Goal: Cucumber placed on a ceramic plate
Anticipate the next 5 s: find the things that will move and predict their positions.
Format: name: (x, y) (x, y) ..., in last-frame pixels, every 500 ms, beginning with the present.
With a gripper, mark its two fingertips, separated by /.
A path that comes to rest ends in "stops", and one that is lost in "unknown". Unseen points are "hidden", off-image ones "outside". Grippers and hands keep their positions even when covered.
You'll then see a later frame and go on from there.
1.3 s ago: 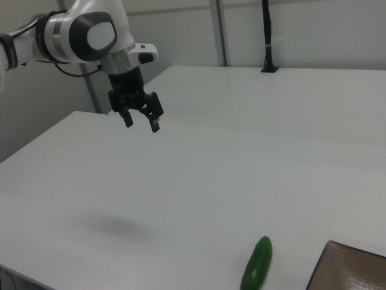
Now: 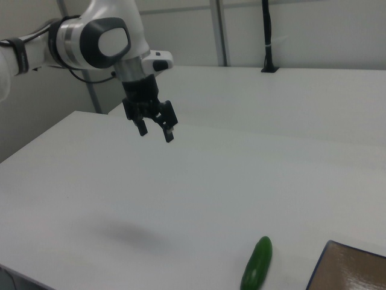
gripper: (171, 141)/(147, 135) (198, 162)/(174, 157) (221, 183)/(196, 178) (243, 211)/(217, 204) (256, 233)/(229, 225) (268, 252)/(241, 243) (272, 260)/(244, 252) (273, 266)/(250, 259) (271, 266)/(252, 261) (270, 266)/(254, 261) (271, 263)/(257, 259)

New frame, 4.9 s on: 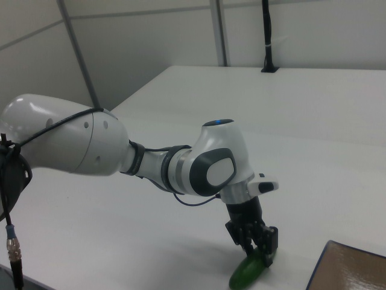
green cucumber: (252, 268) (264, 255) (283, 264) (301, 275) (329, 283) (368, 289) (367, 289) (359, 287) (357, 287) (371, 289) (371, 289)
gripper: (270, 265)/(255, 261) (283, 251)/(268, 247) (306, 254)/(290, 247) (326, 276)/(306, 268) (339, 285)/(319, 277) (351, 287)/(319, 272) (353, 288)/(314, 270) (334, 269)/(301, 245) (276, 216)/(250, 194) (205, 160)/(181, 144) (171, 142)/(146, 132)

